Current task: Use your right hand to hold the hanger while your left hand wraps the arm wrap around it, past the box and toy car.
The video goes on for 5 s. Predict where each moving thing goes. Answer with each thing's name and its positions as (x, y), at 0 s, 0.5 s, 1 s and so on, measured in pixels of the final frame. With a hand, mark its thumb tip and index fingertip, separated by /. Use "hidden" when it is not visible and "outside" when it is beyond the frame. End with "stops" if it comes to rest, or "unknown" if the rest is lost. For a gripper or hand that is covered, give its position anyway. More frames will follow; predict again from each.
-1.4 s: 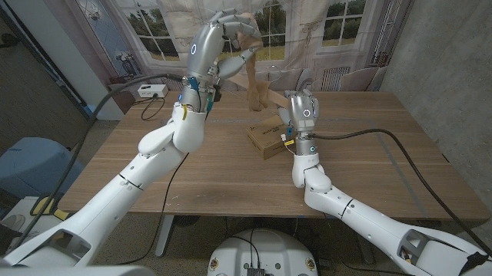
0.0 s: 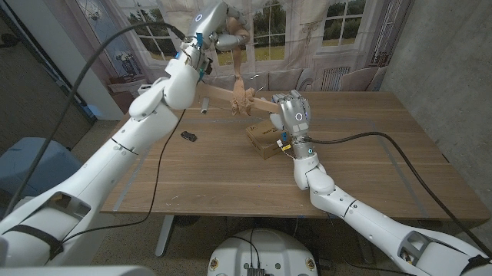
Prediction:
wooden clip hanger: (247, 103) (248, 100) (249, 96) (251, 90) (254, 83) (257, 76) (258, 71) (258, 70) (259, 70) (262, 72) (265, 74)
beige arm wrap: (240, 75) (238, 79) (236, 83) (238, 86) (238, 84) (242, 80) (247, 79) (251, 80) (253, 80) (250, 78) (247, 76)
left robot hand: (244, 38)/(245, 23) (232, 50)/(231, 39) (220, 62)/(217, 55) (210, 80)/(209, 73) (208, 90)/(213, 82) (219, 97)/(223, 90) (232, 103)/(235, 95) (245, 109)/(249, 101) (250, 110)/(253, 102) (242, 102)/(246, 93) (234, 94)/(239, 84)
right robot hand: (277, 110)/(278, 100) (278, 108)/(279, 98) (280, 106)/(281, 97) (281, 102)/(284, 93) (284, 96)/(288, 87) (286, 91)/(290, 82) (285, 88)/(291, 79) (285, 87)/(290, 79) (285, 88)/(291, 81) (287, 90)/(293, 83) (289, 92)/(296, 85)

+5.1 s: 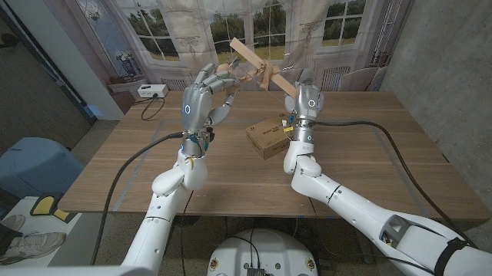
wooden clip hanger: (266, 74) (261, 80) (256, 86) (251, 92) (248, 94) (247, 94) stops
beige arm wrap: (246, 76) (243, 69) (241, 62) (238, 55) (236, 63) (235, 73) (234, 82) (232, 88) (231, 90) (231, 90) (235, 90)
left robot hand: (233, 92)/(238, 82) (238, 75)/(242, 63) (243, 58)/(247, 44) (248, 41)/(251, 25) (249, 43)/(251, 28) (254, 57)/(256, 43) (260, 62)/(260, 50) (268, 50)/(262, 41) (262, 33)/(259, 18) (243, 15)/(237, 0) (219, 3)/(204, 0)
right robot hand: (290, 93)/(296, 86) (285, 95)/(290, 87) (281, 98)/(285, 89) (276, 100)/(279, 90) (273, 103)/(275, 92) stops

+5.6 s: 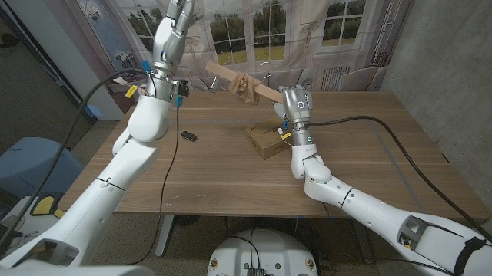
wooden clip hanger: (252, 90) (257, 91) (258, 98) (259, 106) (264, 114) (271, 120) (275, 121) stops
beige arm wrap: (244, 87) (248, 90) (248, 98) (248, 105) (253, 114) (260, 119) (263, 120) stops
left robot hand: (195, 15)/(184, 0) (197, 31)/(183, 0) (197, 40)/(180, 5) (197, 43)/(179, 11) (199, 45)/(181, 13) (201, 47)/(184, 14) (202, 46)/(185, 13) (202, 45)/(186, 12) (203, 48)/(187, 14) (200, 57)/(187, 25) (198, 65)/(187, 36)
right robot hand: (278, 100)/(281, 91) (280, 103)/(284, 94) (277, 109)/(282, 100) (274, 115)/(280, 106) (278, 122)/(285, 112) (282, 126)/(289, 116) (282, 125)/(293, 116) (276, 121)/(294, 115) (280, 114)/(292, 107) (289, 102)/(293, 94) (297, 91)/(294, 81)

